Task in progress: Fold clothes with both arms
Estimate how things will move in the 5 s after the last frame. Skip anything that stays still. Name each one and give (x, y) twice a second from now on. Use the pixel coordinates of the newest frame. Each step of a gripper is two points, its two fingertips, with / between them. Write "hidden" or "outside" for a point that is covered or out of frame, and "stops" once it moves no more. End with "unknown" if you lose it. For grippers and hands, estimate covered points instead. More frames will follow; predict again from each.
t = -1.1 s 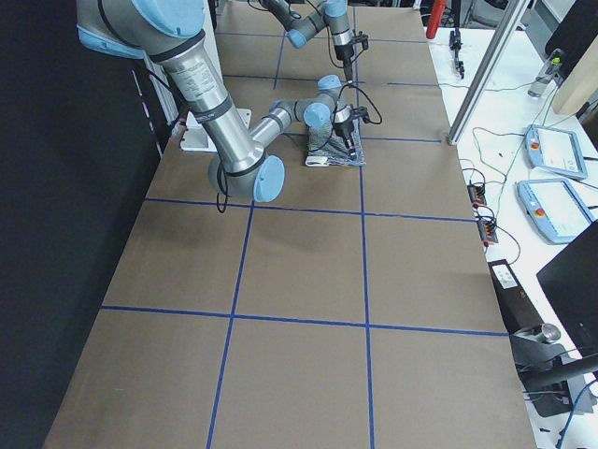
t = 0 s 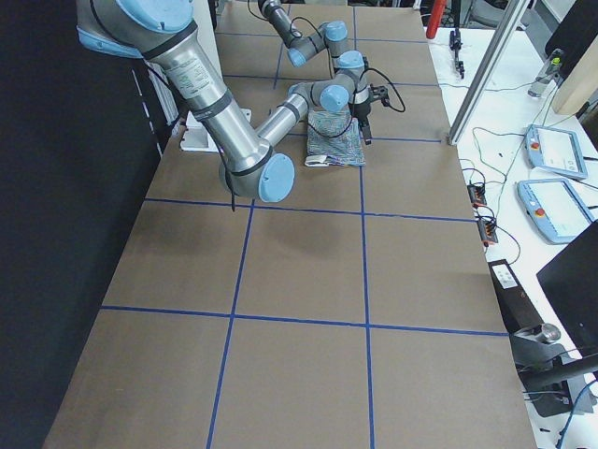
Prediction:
robot's left gripper: (347, 103)/(351, 110) (349, 111)/(355, 117) (349, 114)/(353, 119) (352, 118)/(352, 118) (354, 115)/(355, 116) (357, 88)/(357, 95) (356, 45)/(352, 56) (355, 5)/(347, 16) outside/(337, 6) outside/(330, 6) (331, 1)/(329, 8)
robot's right gripper: (363, 130)/(368, 144) (363, 133)/(367, 147) (362, 135)/(367, 149) (362, 135)/(367, 149) (362, 135)/(367, 149) (368, 140)/(373, 155) (364, 172)/(375, 189) (334, 240)/(349, 265) (294, 286)/(300, 318) (288, 301)/(292, 334) (288, 301)/(293, 334)

